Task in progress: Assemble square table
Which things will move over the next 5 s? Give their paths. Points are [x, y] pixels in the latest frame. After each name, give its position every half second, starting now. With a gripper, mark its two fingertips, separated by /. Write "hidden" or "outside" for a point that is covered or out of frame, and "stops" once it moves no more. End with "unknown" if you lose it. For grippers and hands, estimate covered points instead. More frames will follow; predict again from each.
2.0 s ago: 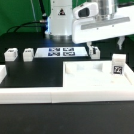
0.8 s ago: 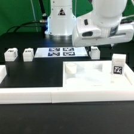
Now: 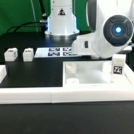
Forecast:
white table leg: [95, 53] [95, 53] [95, 53] [94, 49] [93, 33] [86, 29] [82, 25] [75, 30] [68, 34] [56, 52] [66, 59]
gripper: [89, 53]/[106, 52] [92, 54]/[103, 53] [93, 54]/[101, 54] [93, 51]/[100, 50] [89, 34]/[97, 33] [81, 32]/[91, 30] [77, 26]/[87, 24] [67, 30]/[79, 29] [60, 32]/[72, 31] [46, 48]/[58, 46] [61, 58]/[73, 57]

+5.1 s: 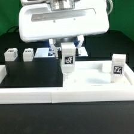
white table leg: [68, 60] [71, 63] [74, 65] [72, 67] [69, 68] [66, 69] [66, 69] [66, 69] [67, 69] [72, 69] [74, 69]
white square tabletop: [95, 76] [94, 76] [94, 76] [93, 76] [90, 76] [87, 76] [87, 76] [87, 76] [87, 76] [94, 76] [97, 76]
white table leg: [118, 68] [118, 68] [118, 68] [116, 68] [113, 68] [111, 68] [111, 68] [111, 68] [111, 68] [119, 67] [122, 68]
gripper: [62, 59]/[74, 57] [64, 61]/[76, 60] [68, 62]/[80, 61] [64, 67]/[76, 66] [60, 69]/[72, 68] [53, 69]/[79, 68] [53, 69]/[80, 68] [58, 67]/[84, 64] [60, 67]/[85, 63] [66, 66]/[78, 65] [69, 65]/[79, 66]

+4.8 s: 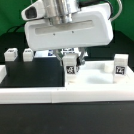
white table leg: [71, 69] [77, 69] [77, 69] [77, 69] [77, 69] [76, 69] [76, 69] [77, 70] stops
gripper: [67, 66]/[78, 65] [76, 65]/[82, 68] [79, 65]/[82, 70] [68, 65]/[87, 69] [62, 69]/[89, 68] [70, 70]/[82, 70] [69, 69]/[77, 71] [73, 68]/[73, 72] [71, 67]/[87, 71] [65, 69]/[92, 68] [70, 69]/[82, 69]

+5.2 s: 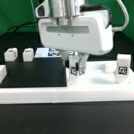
gripper: [70, 68]/[80, 70] [72, 67]/[73, 71] [71, 67]/[81, 72] [67, 69]/[88, 70] [64, 71]/[85, 70] [70, 70]/[79, 71] [76, 69]/[77, 73] [77, 68]/[75, 73] [81, 57]/[78, 66] [81, 55]/[78, 64] [74, 55]/[79, 61]

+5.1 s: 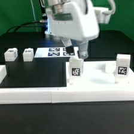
white table leg: [76, 70] [76, 70] [76, 70] [76, 70] [76, 70] [77, 70] [76, 70] [74, 70] [70, 69] [71, 67] [81, 62]
white square tabletop: [98, 76] [98, 76] [98, 76] [98, 76] [98, 76] [98, 76] [98, 76] [94, 76] [86, 74] [77, 72] [70, 68]
white table leg: [123, 69] [123, 69] [123, 69] [123, 69] [123, 69] [123, 69] [123, 69] [119, 67] [112, 64] [104, 60] [95, 52]
gripper: [71, 54]/[81, 59] [67, 54]/[86, 55] [58, 56]/[84, 52] [60, 58]/[85, 55] [56, 75]/[79, 74] [63, 77]/[79, 77] [66, 77]/[69, 77] [66, 77]/[69, 77] [58, 75]/[60, 74] [50, 76]/[52, 75] [53, 76]/[54, 75]

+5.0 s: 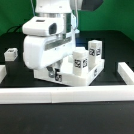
white table leg: [81, 62] [89, 61] [97, 59] [106, 58] [102, 57] [97, 57] [100, 57] [107, 57] [106, 57] stops
white square tabletop: [70, 68] [73, 70] [76, 71] [79, 73] [77, 74] [75, 75] [82, 76] [90, 76] [89, 76] stops
white table leg: [95, 52] [91, 51] [86, 50] [82, 49] [71, 52] [61, 55] [62, 57] [69, 57] [68, 57] stops
gripper: [53, 76]/[54, 75] [62, 79]/[62, 78] [89, 80]/[88, 79] [91, 81]/[89, 80] [100, 80]/[98, 80] [108, 78]/[105, 78] [107, 78]/[104, 78] [121, 78]/[119, 78] [119, 80]/[104, 78] [120, 81]/[96, 77] [121, 71]/[96, 66]

